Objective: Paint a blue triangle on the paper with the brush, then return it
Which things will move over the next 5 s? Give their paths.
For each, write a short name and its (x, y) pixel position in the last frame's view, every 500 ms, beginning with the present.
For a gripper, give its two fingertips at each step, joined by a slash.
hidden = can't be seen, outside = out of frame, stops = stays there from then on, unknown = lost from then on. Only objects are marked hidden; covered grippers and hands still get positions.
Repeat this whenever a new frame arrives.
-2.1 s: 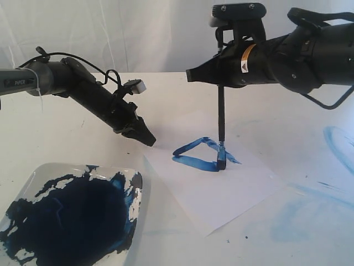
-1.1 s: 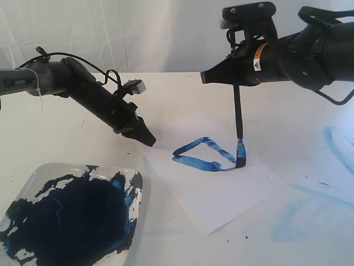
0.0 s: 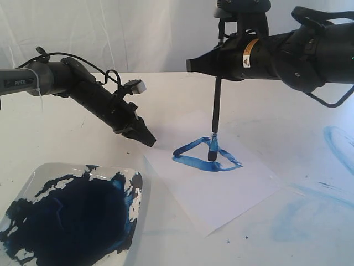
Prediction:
black paintbrush: (217, 91) (221, 97) (224, 101) (231, 92) (239, 81) (242, 70) (240, 64) (193, 66) (148, 76) (121, 116) (98, 159)
robot's left gripper: (156, 142)/(156, 142) (156, 142)/(156, 142) (156, 142)/(157, 142) (156, 142)/(157, 142) (156, 141)/(157, 141) (129, 86)/(130, 86) (13, 34)/(14, 33) outside outside outside outside
robot's right gripper: (208, 62)/(213, 62) (208, 71)/(213, 70) (213, 76)/(218, 75) (227, 76)/(232, 75) (227, 53)/(232, 52) (255, 13)/(261, 12) (249, 5)/(255, 5) outside (150, 28)/(154, 31) (132, 82)/(135, 85) (102, 120)/(105, 123)

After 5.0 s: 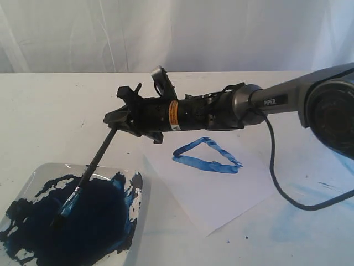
black paintbrush: (98, 157) (94, 175) (95, 182) stops
robot's right gripper: (104, 118)/(107, 120) (101, 139)/(103, 142) (100, 128)/(116, 146) (148, 123)/(155, 128) (224, 47)/(224, 47) (311, 80)/(311, 80) (291, 129)/(291, 129) (289, 130)/(290, 130) (289, 130)/(289, 130) (289, 130)/(289, 130) (298, 123)/(298, 123)

